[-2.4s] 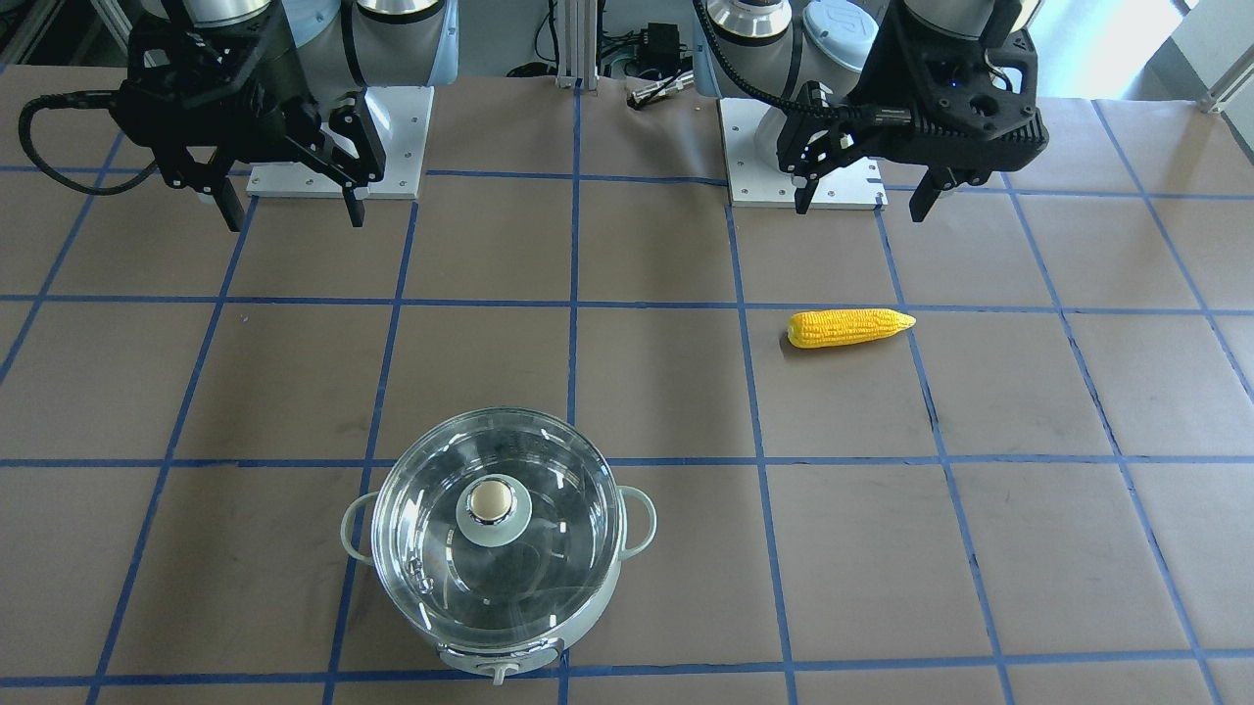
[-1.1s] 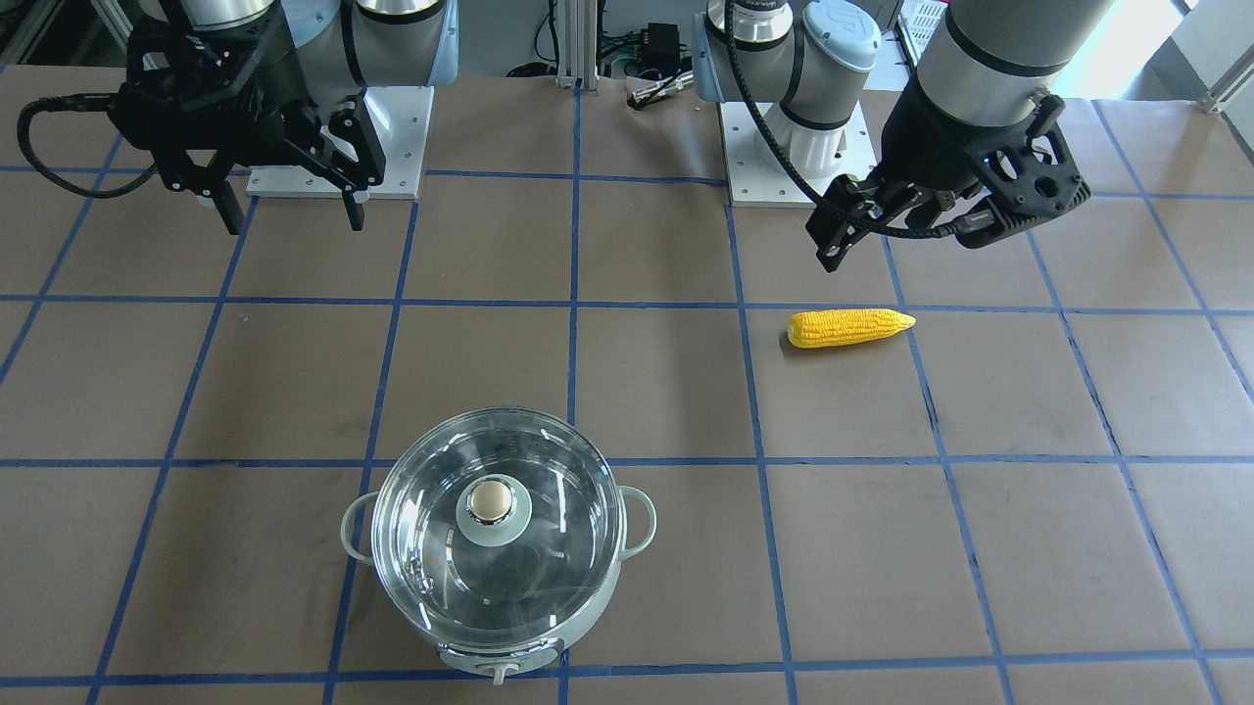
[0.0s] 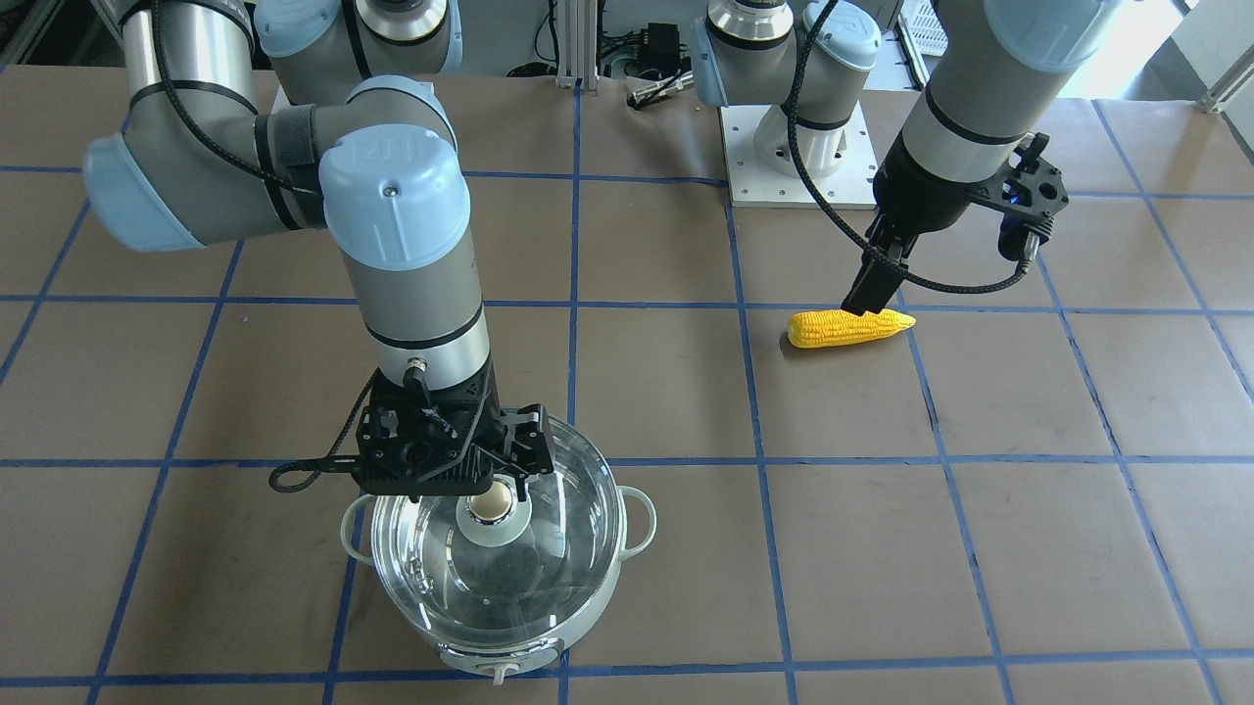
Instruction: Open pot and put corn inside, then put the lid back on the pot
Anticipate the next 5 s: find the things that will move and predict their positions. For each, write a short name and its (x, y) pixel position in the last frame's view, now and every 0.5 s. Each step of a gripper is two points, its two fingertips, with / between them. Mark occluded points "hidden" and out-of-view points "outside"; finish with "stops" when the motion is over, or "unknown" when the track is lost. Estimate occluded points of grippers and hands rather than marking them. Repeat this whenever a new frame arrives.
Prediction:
glass pot lid: (496, 525) (496, 525) (492, 517) (484, 504) (477, 491) (430, 432) (371, 359) (312, 287) (311, 281) stops
yellow corn cob: (848, 327) (848, 327) (848, 327) (848, 327) (848, 327) (848, 327) (848, 327) (848, 327) (862, 314) (877, 301) (892, 309)
robot's left gripper: (873, 243)/(851, 310) (871, 234)/(869, 304) (869, 236)/(875, 306) (854, 265)/(868, 329) (844, 281)/(864, 340) (837, 281)/(849, 339) (838, 296)/(849, 353) (832, 297)/(841, 354) (834, 303)/(841, 346) (853, 290)/(857, 318) (885, 293)/(887, 325)
robot's right gripper: (513, 498)/(414, 497) (534, 510)/(442, 507) (524, 515)/(458, 513) (523, 513)/(474, 513) (511, 493)/(457, 494) (452, 406)/(395, 406) (368, 332)/(307, 334) (334, 261)/(272, 261) (327, 252)/(267, 252) stops

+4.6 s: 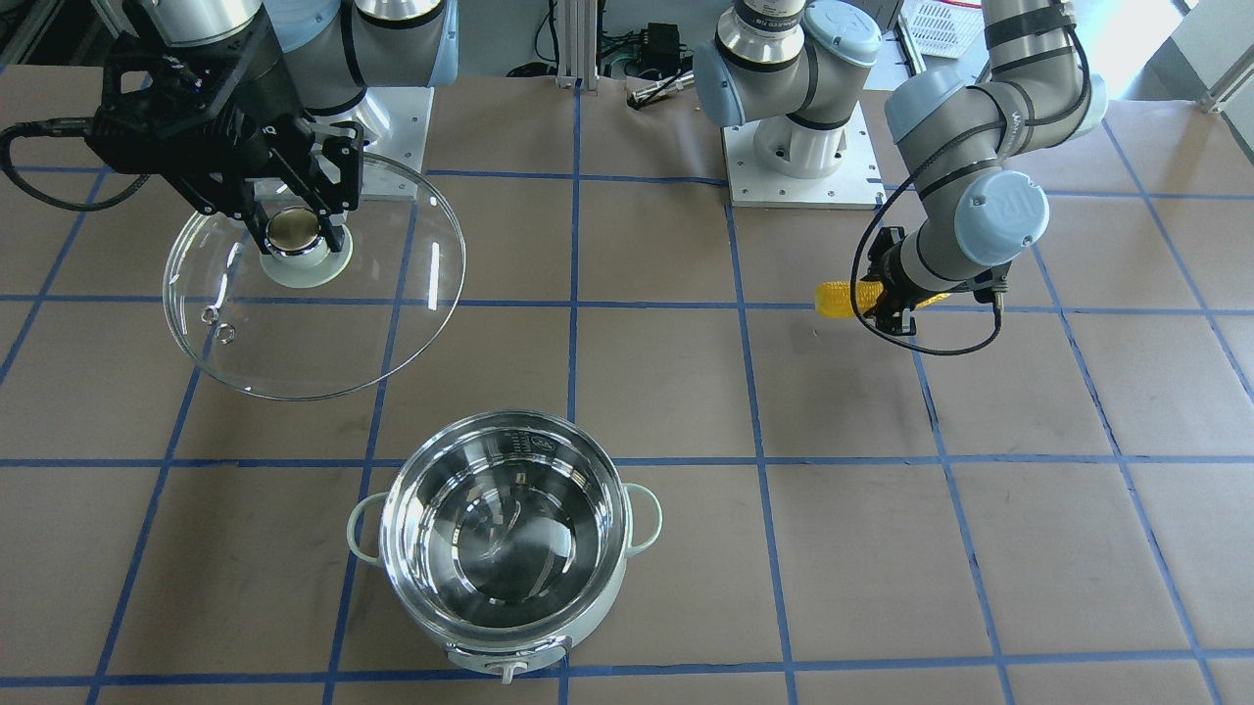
glass pot lid: (313, 276) (313, 276) (313, 276) (313, 276) (312, 277) (310, 278) (305, 279) (293, 281) (281, 282) (267, 283) (261, 284)
yellow corn cob: (880, 298) (894, 313) (847, 365) (795, 416) (702, 449) (609, 482) (545, 504) (523, 509) (503, 513) (491, 515) (491, 524)
robot's left gripper: (864, 286)/(868, 315) (880, 301)/(881, 331) (846, 332)/(848, 361) (780, 408)/(784, 441) (658, 450)/(660, 486) (574, 483)/(574, 517) (525, 497)/(524, 530) (502, 504)/(500, 536) (490, 505)/(488, 537) (472, 509)/(470, 541) (476, 508)/(474, 540)
robot's right gripper: (335, 250)/(275, 251) (335, 250)/(274, 251) (335, 250)/(274, 251) (335, 250)/(274, 252) (332, 252)/(271, 253) (332, 252)/(271, 253) (331, 252)/(270, 253) (326, 253)/(265, 255) (296, 256)/(234, 259) (284, 256)/(222, 259) (284, 255)/(221, 259)

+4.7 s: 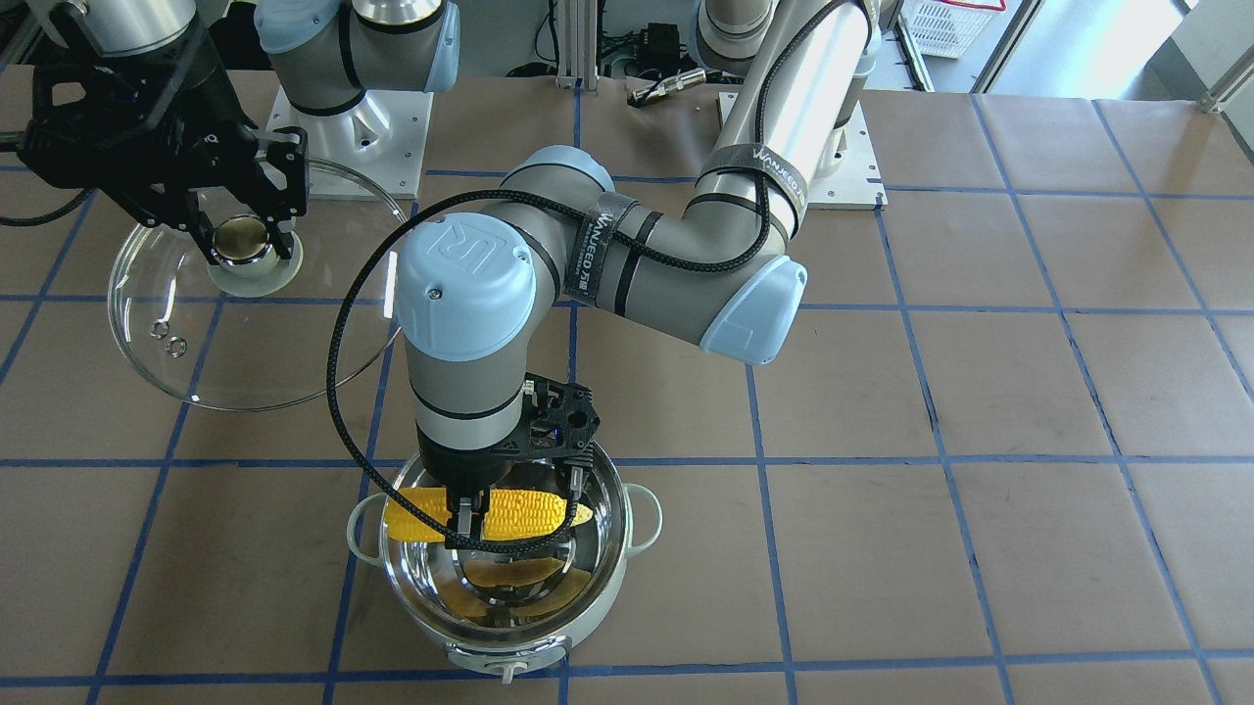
glass pot lid: (261, 284) (261, 284) (271, 297) (307, 340) (343, 383) (389, 427) (453, 474) (504, 512) stops
yellow corn cob: (486, 515) (495, 531) (502, 544) (503, 549) stops
robot's left gripper: (474, 508)/(471, 540) (479, 505)/(476, 539) (501, 482)/(496, 563) (515, 443)/(502, 530) (577, 381)/(557, 469) (756, 317)/(737, 400) (873, 256)/(832, 324) (931, 240)/(877, 299) (958, 235)/(892, 288) (978, 245)/(876, 260) (940, 264)/(837, 256)
robot's right gripper: (284, 255)/(221, 259) (284, 255)/(221, 259) (283, 255)/(220, 259) (277, 257)/(214, 261) (295, 323)/(232, 328) (456, 428)/(400, 430) (513, 489)/(461, 487) (525, 500)/(475, 496) (525, 499)/(476, 496) (525, 505)/(476, 501) (523, 510)/(474, 506)

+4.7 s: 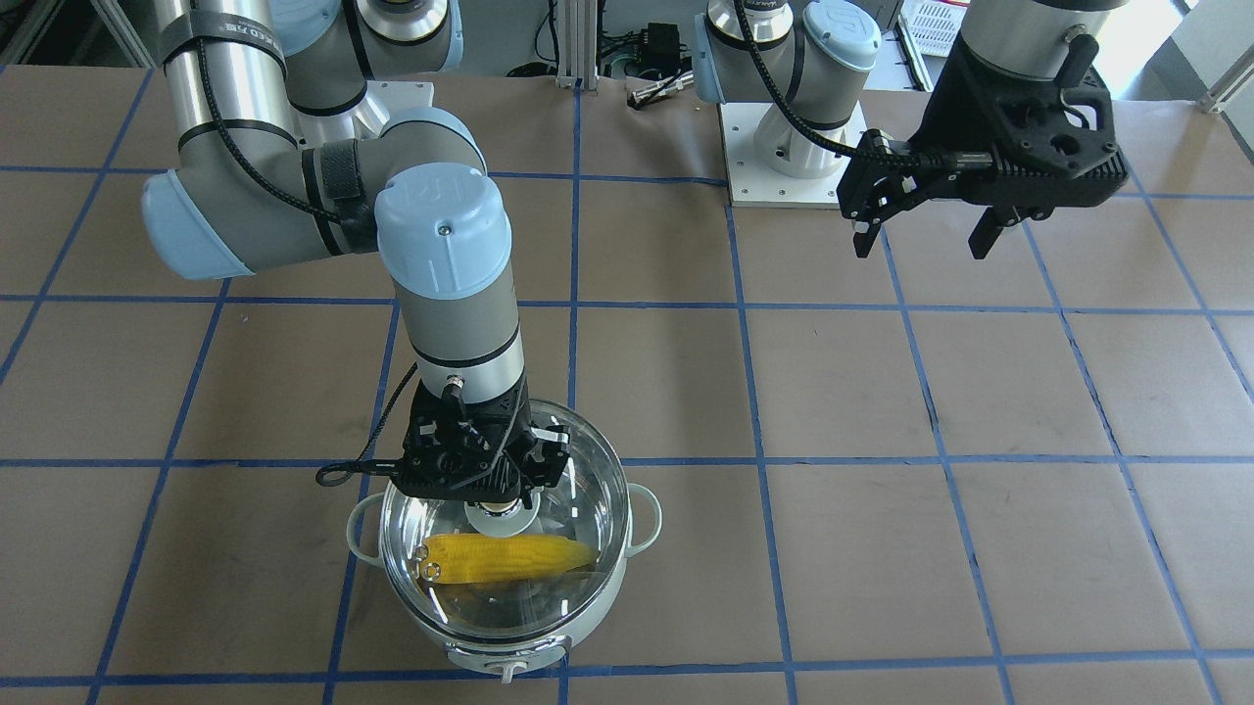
robot's left gripper: (970, 252)/(864, 253) (930, 272)/(829, 263) (931, 270)/(831, 265) (950, 250)/(852, 261) (935, 246)/(840, 258) (933, 241)/(838, 254) stops
robot's right gripper: (523, 508)/(474, 504) (524, 513)/(474, 509) (525, 519)/(476, 515) (525, 519)/(475, 515) (543, 502)/(449, 496) (484, 379)/(379, 372) (371, 226)/(263, 213) (358, 206)/(251, 195) stops

